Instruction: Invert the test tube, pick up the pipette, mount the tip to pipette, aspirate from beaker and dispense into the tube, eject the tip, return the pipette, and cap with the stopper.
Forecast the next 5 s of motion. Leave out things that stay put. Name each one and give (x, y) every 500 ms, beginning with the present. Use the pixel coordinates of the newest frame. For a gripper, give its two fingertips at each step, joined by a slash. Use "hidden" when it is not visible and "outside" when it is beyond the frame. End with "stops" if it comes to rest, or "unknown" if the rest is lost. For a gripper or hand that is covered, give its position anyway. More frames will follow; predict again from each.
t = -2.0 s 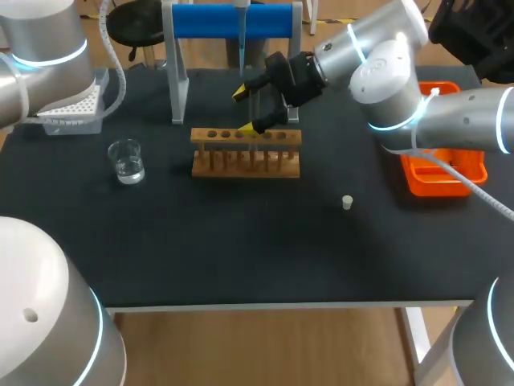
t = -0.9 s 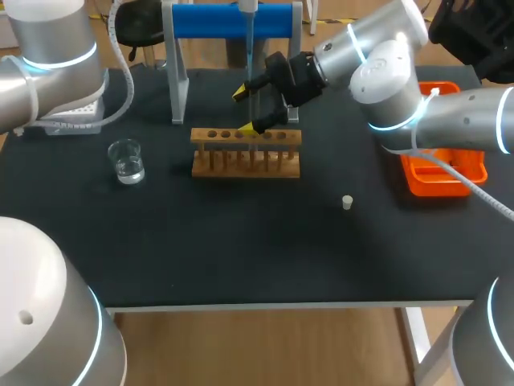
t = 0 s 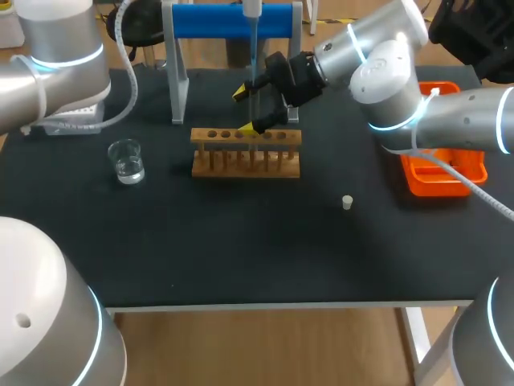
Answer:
translucent blue pipette tip: (254, 61) (255, 65) (256, 69) (256, 70) (255, 70) (254, 69) (255, 72) (252, 75) stops

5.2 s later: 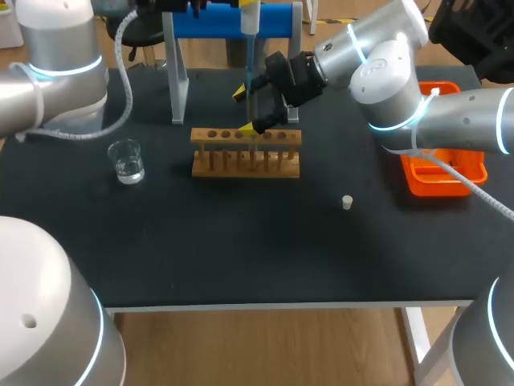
white and blue pipette: (251, 17) (253, 18) (253, 19) (253, 20) (254, 21) (254, 22) (256, 22) (258, 23) (259, 24) stops
translucent blue pipette tip: (249, 75) (253, 79) (254, 80) (254, 83) (254, 86) (255, 88) (255, 89) (255, 90) (256, 92) (256, 95) (256, 97)
robot's left gripper: outside outside outside outside outside/(263, 2) outside/(264, 6) outside/(267, 8) (269, 2)/(269, 10) (270, 3)/(270, 12) (271, 7)/(271, 16) (274, 11)/(273, 20)

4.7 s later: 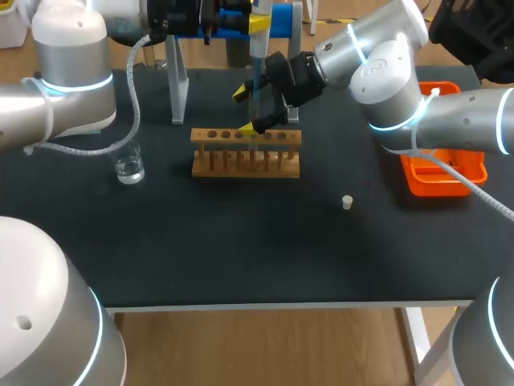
robot's left gripper: (272, 9)/(271, 18) (274, 11)/(274, 20) (274, 16)/(273, 25) (272, 18)/(272, 27) (270, 20)/(270, 29) (270, 19)/(271, 27) (269, 18)/(269, 26) (266, 17)/(266, 25) (264, 15)/(265, 23) (265, 13)/(266, 21) (268, 11)/(269, 19)

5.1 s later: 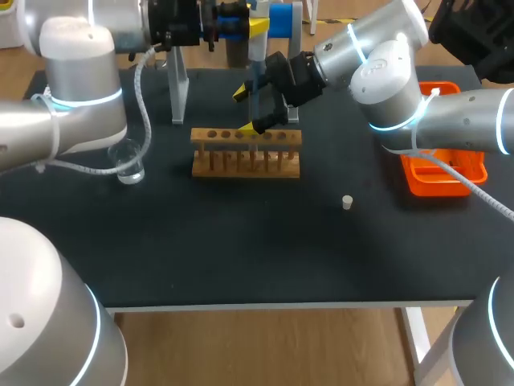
robot's right gripper: (238, 132)/(232, 102) (238, 132)/(232, 102) (238, 132)/(232, 102) (238, 132)/(232, 102) (238, 132)/(232, 102) (238, 132)/(232, 102) (238, 131)/(233, 102) (256, 125)/(251, 96) (282, 113)/(280, 85) (310, 84)/(312, 57) (324, 34)/(327, 4)

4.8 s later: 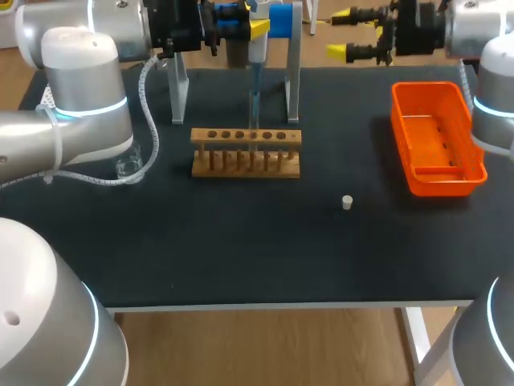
robot's right gripper: (323, 50)/(327, 23) (315, 2)/outside outside outside outside outside outside outside outside outside outside

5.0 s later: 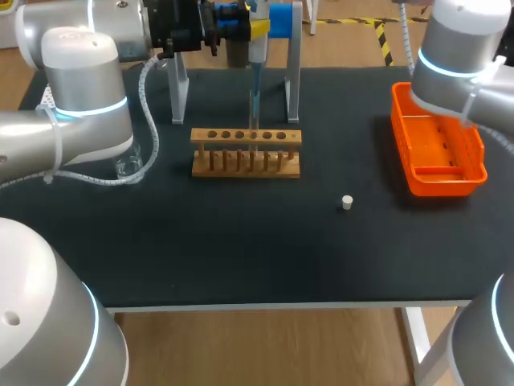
robot's right gripper: outside outside (324, 69)/(320, 32) (294, 103)/(289, 71) (272, 119)/(269, 90) (253, 127)/(252, 98) (243, 133)/(243, 103) (240, 134)/(241, 104) (237, 130)/(237, 101) stops

